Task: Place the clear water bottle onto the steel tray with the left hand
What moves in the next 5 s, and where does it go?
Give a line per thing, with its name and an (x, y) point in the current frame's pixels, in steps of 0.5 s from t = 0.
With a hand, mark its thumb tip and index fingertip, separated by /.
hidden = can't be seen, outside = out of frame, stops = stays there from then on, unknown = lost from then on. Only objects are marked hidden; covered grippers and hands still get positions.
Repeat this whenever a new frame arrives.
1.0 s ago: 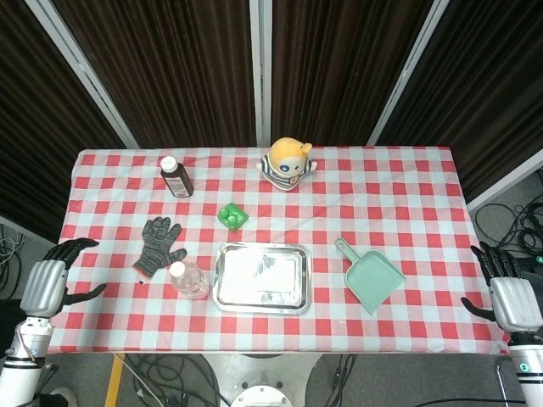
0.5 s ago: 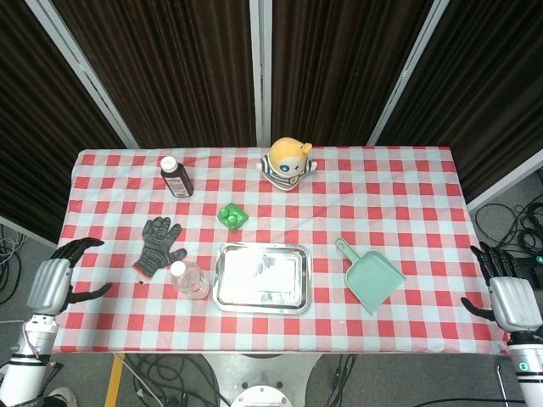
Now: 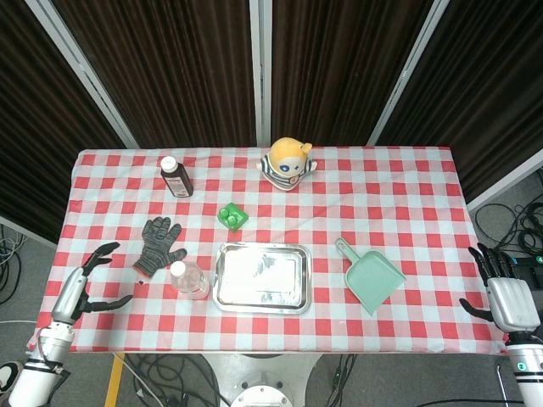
clear water bottle: (190, 281) (190, 281) (190, 281) (190, 281) (189, 273) (190, 252) (195, 215) (195, 216) (202, 229) (181, 226) (172, 230)
left hand: (132, 296)/(120, 244) (170, 296)/(161, 243) (188, 297)/(182, 246) (193, 294)/(190, 255) (196, 281)/(191, 252) (198, 258)/(191, 229) (203, 223)/(195, 191) (203, 223)/(196, 193) (208, 234)/(203, 204) (189, 231)/(183, 202) (179, 235)/(173, 207)

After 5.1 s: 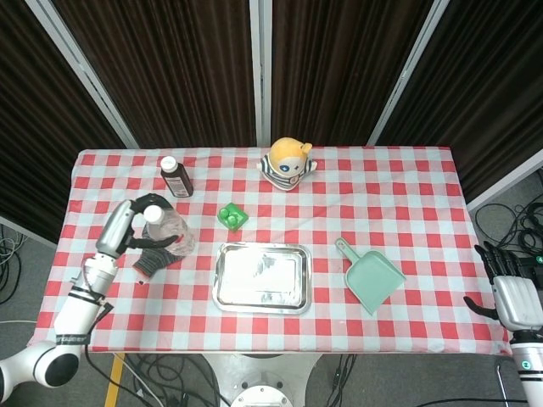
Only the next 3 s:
clear water bottle: (171, 231) (204, 245) (238, 265) (250, 275) stops
left hand: (178, 237)/(172, 208) (211, 251)/(207, 222) (246, 272)/(244, 243) (257, 282)/(258, 246) (256, 285)/(259, 236) (252, 272)/(255, 214) (189, 223)/(185, 168)

